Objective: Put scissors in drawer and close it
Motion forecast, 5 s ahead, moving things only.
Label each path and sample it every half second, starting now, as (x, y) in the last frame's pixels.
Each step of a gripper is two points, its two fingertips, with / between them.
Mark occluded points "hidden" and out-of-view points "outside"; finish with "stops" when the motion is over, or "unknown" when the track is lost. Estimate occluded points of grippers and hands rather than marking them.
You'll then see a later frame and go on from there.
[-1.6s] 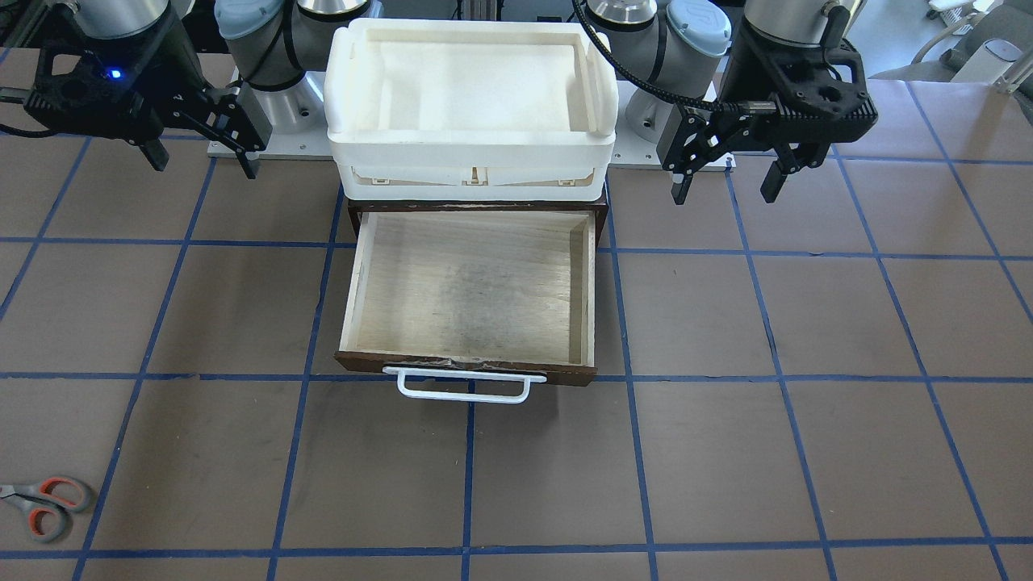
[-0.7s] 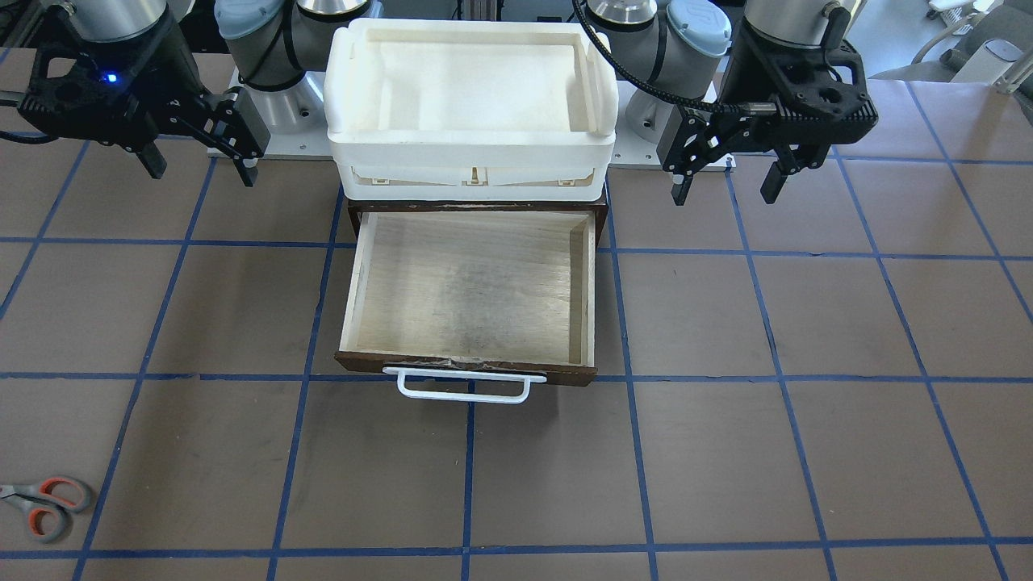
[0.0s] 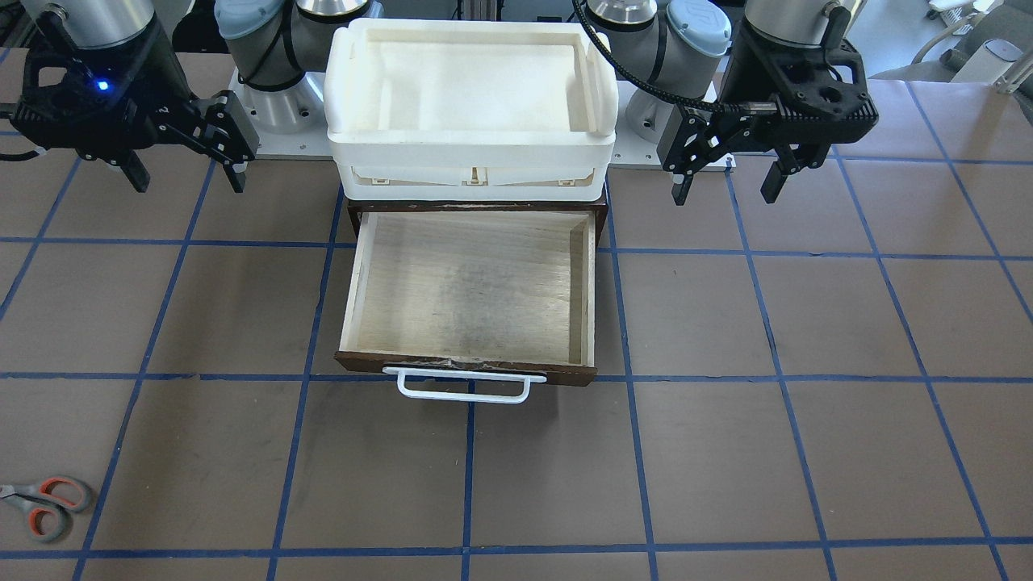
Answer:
left gripper: (140, 190)/(239, 192) (100, 262)/(196, 239) (60, 329)/(152, 284) (12, 363)/(90, 317) (0, 401)/(58, 356) (0, 442)/(37, 395) (0, 481)/(16, 434) (0, 492)/(20, 444) (0, 504)/(24, 453) (0, 508)/(22, 462) (0, 508)/(16, 472)

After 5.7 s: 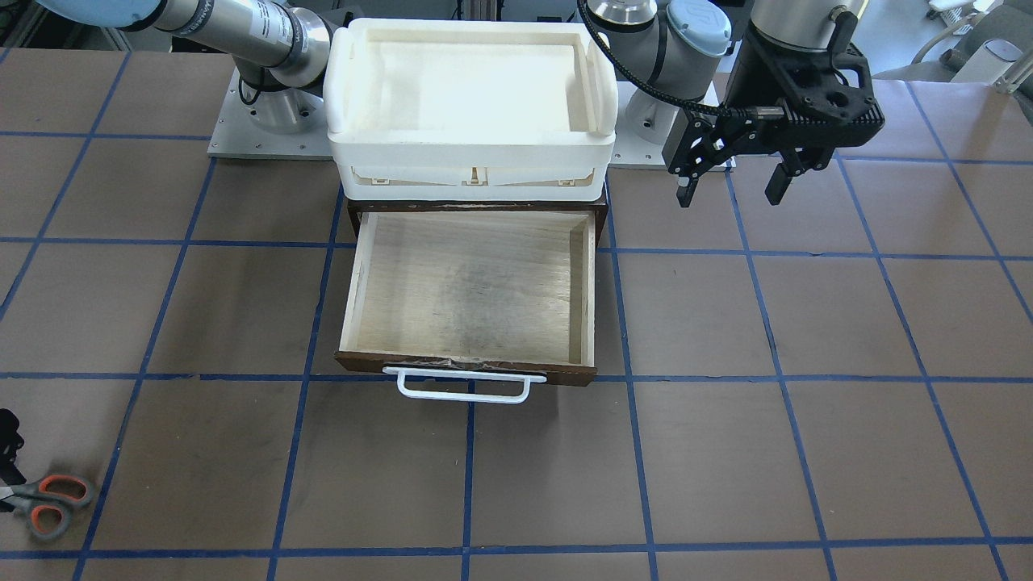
grey and orange scissors: (29, 499) (33, 482) (142, 436) (259, 388) (364, 353) (460, 319) (490, 303) (496, 304) (494, 311) stops
left gripper: (0, 507)/(8, 486) (4, 492)/(13, 471) (105, 444)/(114, 424) (214, 393)/(222, 374) (326, 359)/(331, 339) (429, 326)/(432, 307) (469, 313)/(471, 295) (477, 314)/(479, 297) (474, 320)/(476, 303) (466, 326)/(470, 308) (333, 322)/(388, 313)
right gripper: (684, 207)/(773, 203) (686, 204)/(774, 200) (686, 203)/(776, 199) (686, 202)/(776, 199) (687, 202)/(776, 199) (688, 202)/(776, 199) (688, 202)/(776, 199) (687, 202)/(776, 199) (687, 202)/(775, 199) (685, 204)/(773, 201) (648, 260)/(735, 257)

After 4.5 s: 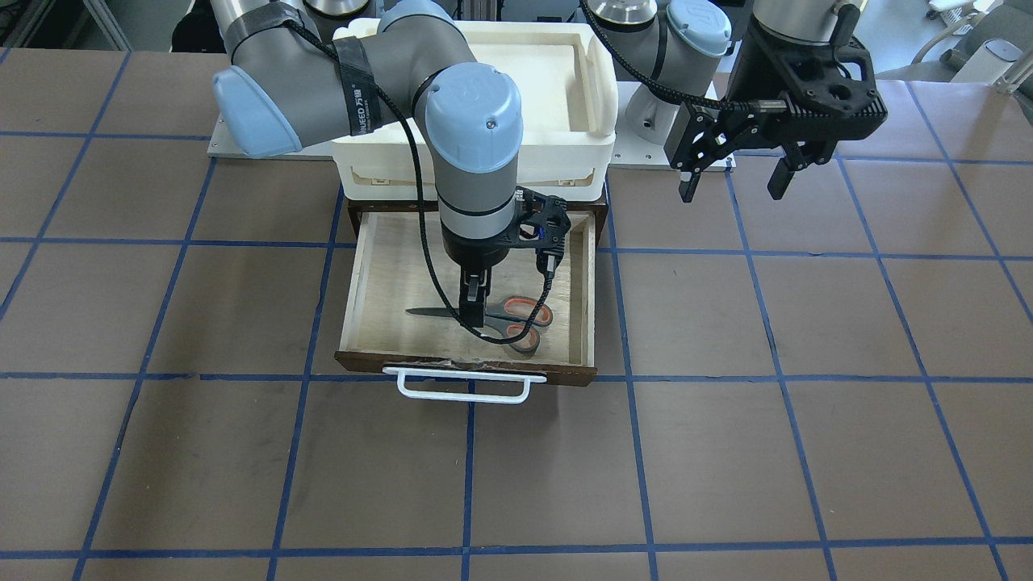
grey and orange scissors: (492, 318) (492, 319) (492, 320) (492, 320) (492, 320) (492, 320) (492, 320) (492, 320) (493, 312) (494, 299) (495, 278)
wooden drawer with white handle: (468, 299) (468, 299) (468, 299) (468, 299) (468, 299) (468, 299) (468, 299) (468, 299) (470, 291) (473, 278) (476, 255)
left gripper: (471, 326)/(473, 308) (338, 322)/(391, 312) (217, 313)/(316, 312) (213, 265)/(308, 269) (209, 217)/(300, 226) (207, 190)/(296, 201) (209, 196)/(299, 204) (210, 203)/(302, 208) (215, 214)/(306, 217) (220, 221)/(310, 224) (220, 222)/(309, 226)
right gripper: (686, 202)/(775, 199) (649, 258)/(737, 255) (611, 312)/(694, 309) (552, 355)/(611, 353) (493, 397)/(527, 396) (455, 426)/(474, 426) (450, 433)/(469, 433) (446, 439)/(465, 439) (446, 426)/(465, 426) (446, 407)/(465, 407) (453, 378)/(472, 378)

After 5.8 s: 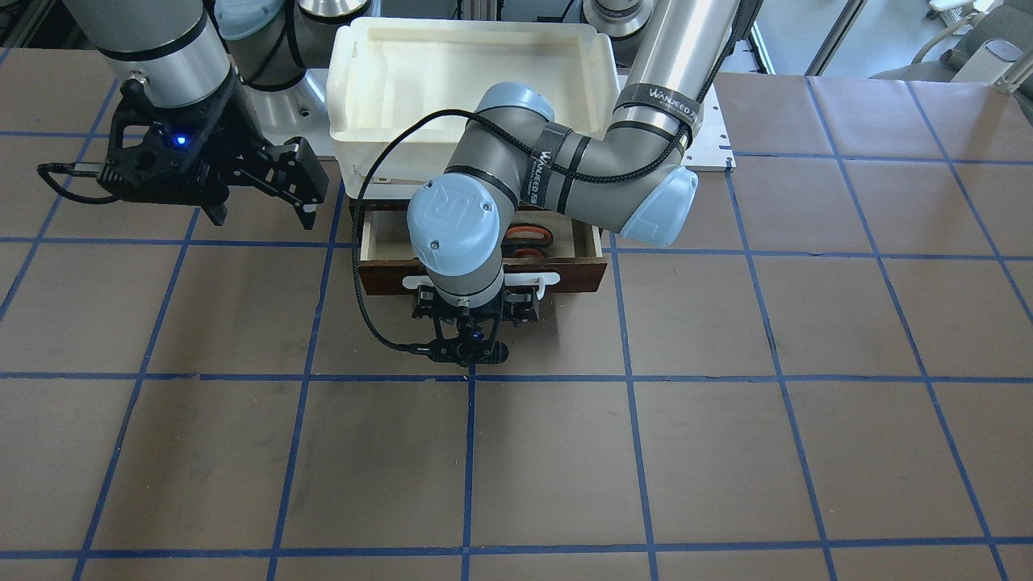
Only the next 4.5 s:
wooden drawer with white handle: (481, 216) (481, 210) (479, 191) (478, 182) stops
right gripper: (465, 329)/(484, 329) (468, 320)/(487, 320) (473, 297)/(493, 297) (492, 271)/(526, 271) (520, 244)/(580, 245) (548, 217)/(635, 219) (590, 207)/(680, 205) (635, 199)/(723, 194) (673, 192)/(759, 184) (662, 194)/(747, 187)

